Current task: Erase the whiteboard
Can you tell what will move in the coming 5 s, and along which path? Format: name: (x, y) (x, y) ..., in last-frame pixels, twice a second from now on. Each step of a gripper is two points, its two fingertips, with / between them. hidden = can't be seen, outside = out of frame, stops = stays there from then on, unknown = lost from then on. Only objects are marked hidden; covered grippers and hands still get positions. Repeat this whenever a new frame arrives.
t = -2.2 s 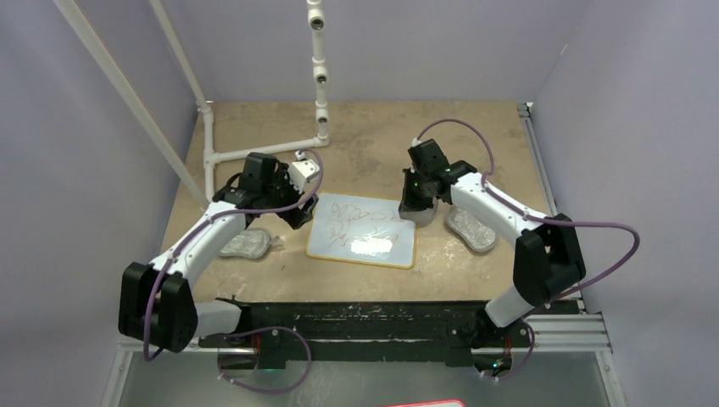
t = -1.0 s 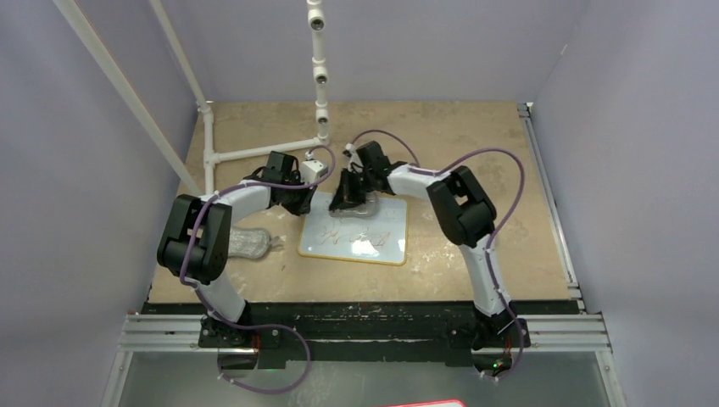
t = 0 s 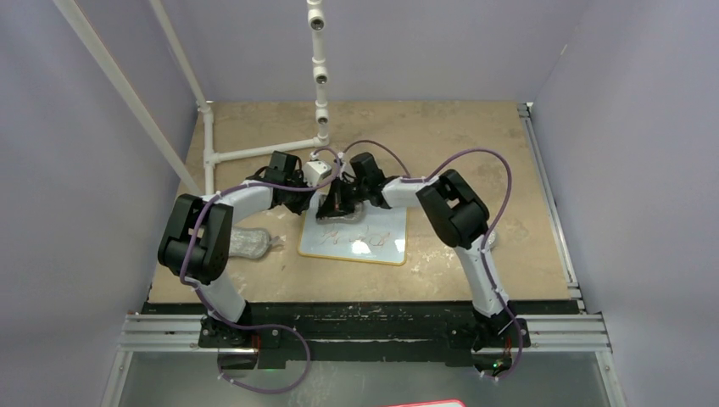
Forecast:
grey sponge eraser: (340, 211) (345, 212) (362, 212) (372, 219) (372, 228) (383, 238) (356, 239) (354, 238) (360, 238) (346, 240) (353, 240)
robot's right gripper: (321, 215)/(321, 215) (328, 200)/(328, 200) (350, 212)/(350, 212) (330, 216)/(330, 216) (373, 212)/(373, 212) (364, 240)/(364, 240) (329, 237)/(329, 237) (360, 238)/(360, 238) (309, 237)/(309, 237) (316, 220)/(316, 220) (354, 235)/(354, 235)

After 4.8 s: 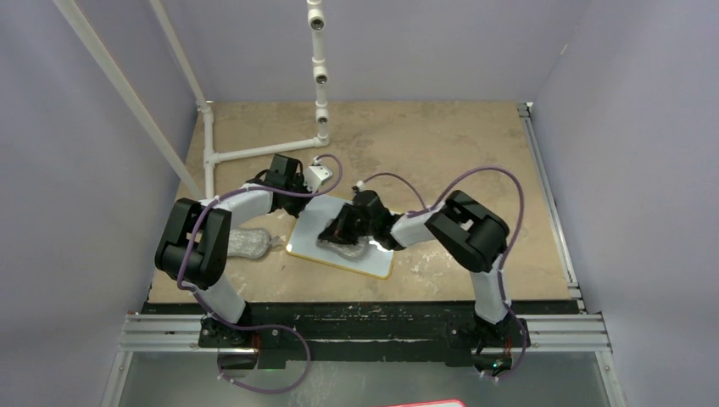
grey sponge eraser: (343, 242) (358, 238) (353, 248) (379, 259) (395, 259) (377, 220) (406, 207) (396, 156) (390, 161) stops
robot's left gripper: (303, 209)/(304, 210) (303, 209)/(304, 210) (303, 209)/(304, 210) (303, 209)/(304, 210) (303, 209)/(304, 210) (303, 209)/(304, 210) (297, 210)/(306, 219) (280, 184)/(305, 203) (255, 183)/(286, 194) (254, 192)/(285, 199) (252, 195)/(283, 201)
robot's right gripper: (322, 235)/(322, 235) (325, 228)/(325, 228) (374, 248)/(374, 248) (351, 258)/(351, 258) (371, 259)/(371, 259) (356, 211)/(356, 211) (384, 195)/(384, 195) (393, 156)/(416, 168) (452, 153)/(482, 165) (475, 171)/(505, 184) (472, 170)/(502, 181)

